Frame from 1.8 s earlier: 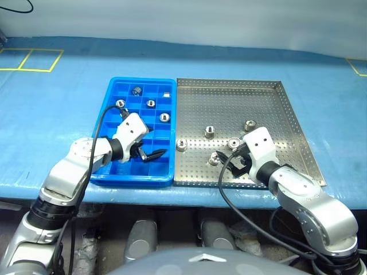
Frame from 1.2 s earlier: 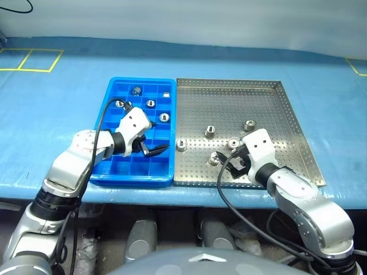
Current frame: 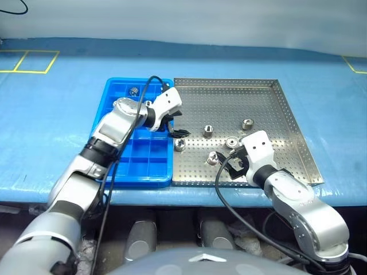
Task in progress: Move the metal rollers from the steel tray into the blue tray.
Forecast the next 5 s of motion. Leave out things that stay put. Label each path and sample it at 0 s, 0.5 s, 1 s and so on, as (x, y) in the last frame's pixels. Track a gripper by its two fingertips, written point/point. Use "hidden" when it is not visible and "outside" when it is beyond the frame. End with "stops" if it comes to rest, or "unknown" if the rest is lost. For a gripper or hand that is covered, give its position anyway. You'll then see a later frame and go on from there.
metal roller: (208, 131) (204, 130) (204, 131) (193, 105) (124, 101) (110, 121) (117, 125) hidden (115, 129) (116, 127) (117, 125)
metal roller: (179, 145) (177, 145) (176, 145) (176, 145) (182, 144) (189, 145) (186, 144) (183, 144) (184, 144) (185, 144) (202, 121)
metal roller: (232, 143) (228, 141) (228, 141) (227, 140) hidden (241, 147) (239, 145) hidden (237, 144) hidden (237, 146)
metal roller: hidden hidden hidden hidden (253, 158) (260, 162) (257, 160) (255, 158) hidden hidden hidden
metal roller: (247, 124) (244, 123) (243, 123) (242, 122) (250, 125) (259, 129) (255, 128) (252, 126) (253, 127) (254, 128) hidden
left gripper: (182, 113)/(191, 133) (204, 115)/(211, 135) (202, 124)/(209, 136) (192, 99)/(200, 109) (119, 100)/(131, 103) (104, 120)/(116, 122) (114, 121)/(126, 120) (108, 103)/(136, 107) (113, 109)/(140, 119) (120, 121)/(145, 132) (120, 120)/(145, 131)
right gripper: (216, 152)/(240, 141) (216, 152)/(240, 143) (216, 152)/(240, 143) (214, 151)/(239, 141) (192, 147)/(216, 133) (179, 150)/(198, 132) (186, 151)/(206, 134) (188, 149)/(208, 133) (184, 150)/(198, 135) (179, 151)/(190, 140) (197, 126)/(206, 116)

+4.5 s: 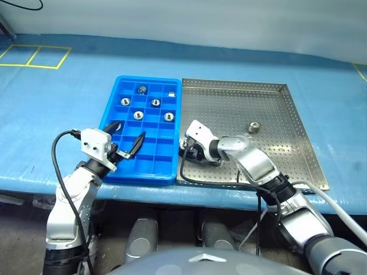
metal roller: (116, 127) (117, 125) (122, 124) (127, 123) (121, 126) hidden (104, 133) (102, 134) (100, 135) (102, 133) hidden
metal roller: (185, 144) (202, 121) (163, 105) (159, 123) (151, 130) (143, 133) hidden (136, 133) (135, 134) (140, 132) (153, 129)
metal roller: (218, 160) (219, 160) hidden hidden (221, 161) (213, 160) (210, 158) (207, 156) (206, 148) (171, 114) (134, 125)
metal roller: hidden (237, 146) (244, 147) (247, 150) hidden (232, 143) (228, 142) (224, 140) (223, 139) hidden (240, 146)
metal roller: hidden hidden (262, 164) (265, 167) hidden (250, 159) hidden hidden hidden hidden (259, 162)
metal roller: (254, 128) hidden (261, 131) (266, 133) (259, 129) hidden (242, 122) (239, 121) (237, 120) (243, 122) (258, 129)
left gripper: (120, 121)/(145, 132) (120, 120)/(145, 131) (110, 127)/(136, 136) (106, 127)/(133, 137) (130, 110)/(155, 124) (194, 110)/(202, 136) (206, 129)/(209, 155) (213, 144)/(209, 169) (210, 142)/(208, 157) (171, 108)/(178, 119) (130, 121)/(140, 129)
right gripper: (179, 151)/(190, 140) (197, 126)/(206, 116) (159, 112)/(168, 101) (155, 129)/(165, 118) (169, 118)/(185, 105) (218, 131)/(241, 122) (220, 149)/(243, 141) (221, 155)/(244, 147) (220, 151)/(242, 143) (188, 146)/(208, 133) (152, 158)/(164, 137)

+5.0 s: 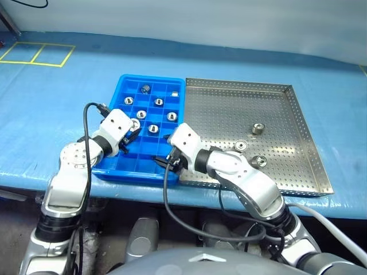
metal roller: (134, 125) (129, 141) (134, 144) (131, 146) (129, 146) (130, 146) (135, 144) (138, 143) (139, 143) (135, 145) (123, 150)
metal roller: (240, 146) (240, 146) (241, 146) (238, 144) (235, 143) (234, 144) (194, 128) (171, 135) (173, 145) (169, 150) (158, 152)
metal roller: (258, 129) (257, 128) (259, 129) hidden hidden hidden (261, 130) (263, 131) (264, 132) (258, 129) (244, 123)
left gripper: (130, 121)/(140, 129) (126, 136)/(136, 143) (126, 129)/(148, 141) (156, 124)/(177, 141) (174, 122)/(195, 141) (170, 125)/(190, 143) (137, 123)/(161, 138) (121, 124)/(147, 138) (126, 122)/(153, 136) (148, 110)/(171, 126) (180, 104)/(197, 124)
right gripper: (152, 158)/(164, 137) (156, 159)/(168, 138) (166, 146)/(181, 128) (205, 144)/(220, 132) (227, 145)/(241, 136) (226, 146)/(240, 139) (188, 133)/(199, 124) (167, 141)/(176, 130) (167, 148)/(179, 136) (183, 145)/(203, 133) (212, 143)/(239, 134)

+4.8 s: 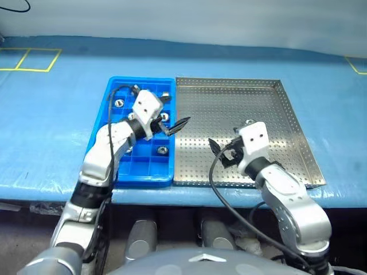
metal roller: hidden hidden hidden (75, 150) (76, 149) (81, 146) (99, 137) (117, 128) (126, 124) (127, 124) (121, 126)
metal roller: hidden hidden hidden (111, 144) (112, 143) (116, 142) (133, 136) (149, 131) (157, 129) (158, 129) (153, 130)
metal roller: (127, 148) (116, 154) (105, 159) (95, 165) (97, 164) (100, 162) (116, 153) (132, 145) (138, 143) (140, 143) hidden
metal roller: (162, 151) (153, 154) (143, 156) (134, 160) hidden hidden hidden (169, 150) (173, 150) (174, 150) (170, 150)
metal roller: hidden hidden hidden (222, 144) (220, 132) (215, 110) (169, 122) (123, 135) (111, 149) hidden (108, 163)
metal roller: (249, 125) (237, 121) (224, 117) (212, 114) hidden hidden hidden (258, 129) (263, 131) (264, 132) hidden
left gripper: (171, 98)/(190, 117) (194, 113)/(207, 133) (216, 127)/(224, 148) (232, 140)/(235, 158) (227, 127)/(231, 142) (218, 104)/(225, 115) (168, 117)/(179, 124) (119, 131)/(133, 133) (106, 146)/(120, 147) (116, 135)/(139, 139) (139, 120)/(165, 128)
right gripper: (208, 138)/(235, 128) (219, 150)/(246, 142) (229, 161)/(257, 156) (237, 170)/(265, 166) (229, 161)/(257, 157) (214, 150)/(240, 142) (185, 154)/(206, 140) (157, 159)/(173, 138) (147, 163)/(161, 140) (163, 145)/(179, 126) (211, 120)/(234, 111)

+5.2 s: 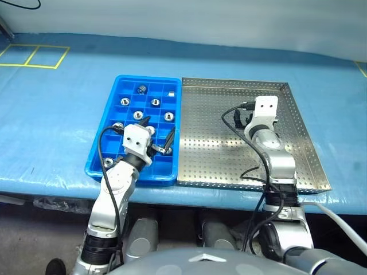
metal roller: (118, 127) (116, 128) (117, 128) (120, 126) (124, 125) (123, 125) (125, 125) (128, 124) (128, 124) (120, 127) (116, 128)
metal roller: (150, 131) (148, 131) (149, 131) (152, 130) (155, 130) (155, 130) (156, 130) (159, 130) (159, 129) (151, 131) (149, 132)
metal roller: hidden (129, 147) (131, 146) (134, 145) (137, 144) (136, 144) (137, 144) (140, 143) (141, 143) (133, 145) (130, 146)
metal roller: (108, 163) (106, 164) (107, 163) (110, 162) (112, 160) (112, 161) (113, 160) (116, 158) (116, 158) hidden (107, 164)
metal roller: hidden (251, 125) (238, 129) (206, 138) (174, 147) (156, 154) (141, 162) (148, 158) (154, 165) (146, 167) (144, 168)
left gripper: (150, 116)/(175, 127) (157, 127)/(180, 139) (155, 135)/(178, 149) (140, 138)/(163, 152) (124, 141)/(149, 154) (120, 143)/(144, 155) (119, 145)/(144, 157) (116, 147)/(142, 159) (118, 140)/(143, 154) (117, 120)/(143, 132) (94, 123)/(122, 126)
right gripper: (237, 111)/(262, 108) (241, 122)/(260, 118) (232, 132)/(246, 125) (200, 142)/(213, 133) (169, 153)/(180, 142) (150, 161)/(161, 148) (137, 169)/(147, 155) (142, 165)/(154, 151) (150, 159)/(166, 138) (198, 117)/(222, 109) (222, 125)/(247, 124)

